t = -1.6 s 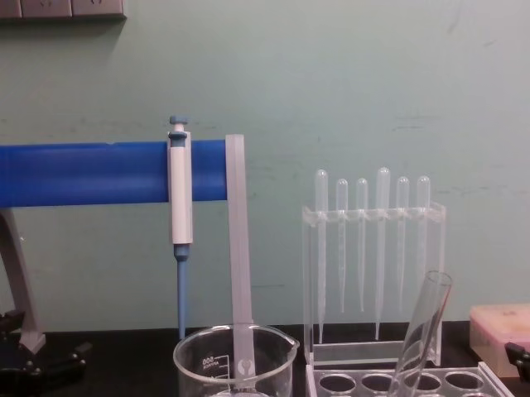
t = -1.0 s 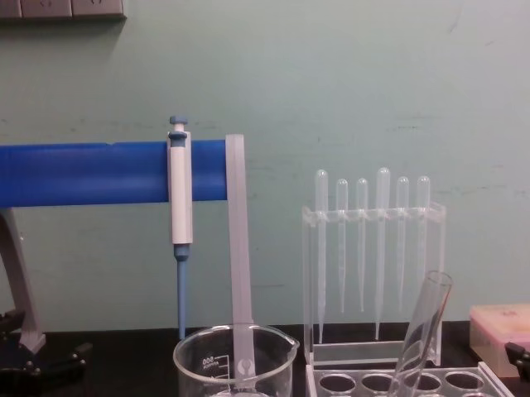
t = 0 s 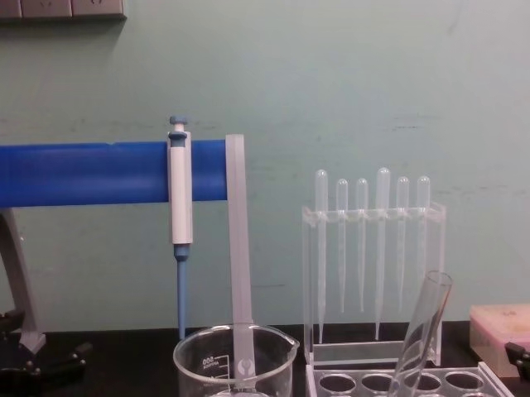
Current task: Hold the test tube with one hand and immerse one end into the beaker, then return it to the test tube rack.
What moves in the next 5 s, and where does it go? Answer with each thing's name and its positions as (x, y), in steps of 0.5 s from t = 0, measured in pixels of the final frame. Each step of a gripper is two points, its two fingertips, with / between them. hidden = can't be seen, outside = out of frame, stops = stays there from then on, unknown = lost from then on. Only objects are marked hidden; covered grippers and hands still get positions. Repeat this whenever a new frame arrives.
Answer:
glass test tube: (411, 367) (411, 367) (411, 367) (411, 367) (411, 367) (411, 367) (411, 367) (411, 367) (411, 367) (412, 365) (406, 348)
right gripper: (490, 395)/(509, 351) (502, 395)/(517, 329) (506, 395)/(522, 320) (501, 393)/(523, 328) (451, 383)/(467, 317) (423, 353)/(440, 299) (411, 345)/(428, 296) (404, 343)/(420, 295) (405, 333)/(416, 301) (410, 326)/(416, 306) (402, 305)/(408, 288)

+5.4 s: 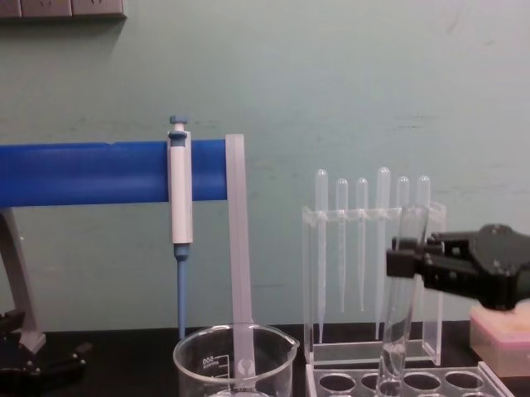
glass test tube: (400, 313) (386, 257) (351, 234) (315, 212) (271, 208) (246, 252) (244, 289) (244, 323) (245, 330) stops
right gripper: (391, 263)/(397, 249) (374, 199)/(380, 189) (339, 176)/(346, 168) (302, 154)/(309, 148) (257, 148)/(265, 141) (230, 193)/(239, 183) (228, 234)/(237, 223) (228, 271)/(237, 259) (228, 280)/(238, 267) stops

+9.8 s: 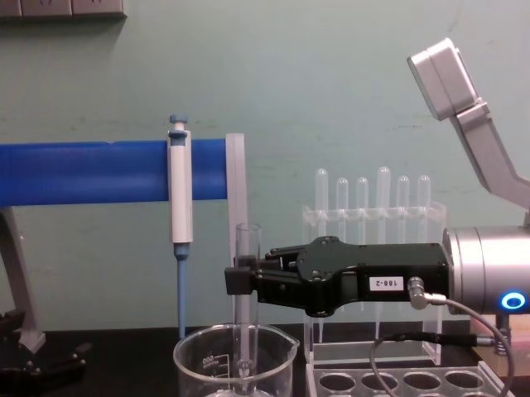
glass test tube: (246, 331) (246, 331) (246, 331) (248, 297) (260, 234) (293, 181) (353, 211) (386, 240) (400, 266) (402, 289) (402, 311)
right gripper: (229, 280)/(238, 268) (229, 280)/(238, 268) (229, 280)/(238, 268) (232, 243)/(241, 232) (245, 174)/(252, 165) (279, 117)/(284, 110) (341, 144)/(345, 136) (375, 179)/(379, 169) (389, 207)/(393, 196) (390, 231)/(394, 219) (391, 256)/(395, 242)

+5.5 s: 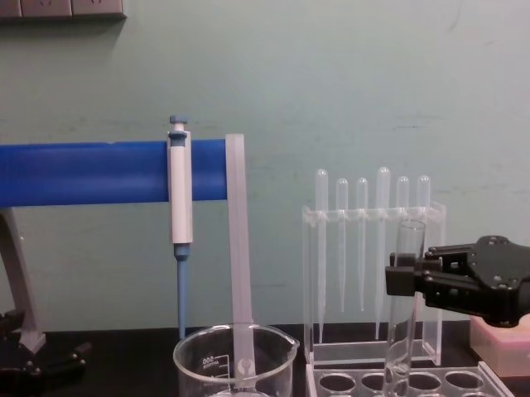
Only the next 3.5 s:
glass test tube: (401, 331) (402, 345) (402, 350) (406, 371) stops
right gripper: (390, 280)/(394, 265) (392, 296)/(396, 280) (390, 303)/(394, 287) (384, 313)/(394, 276) (388, 246)/(407, 207) (420, 206)/(457, 171) (478, 235)/(524, 208) (497, 279)/(528, 250)

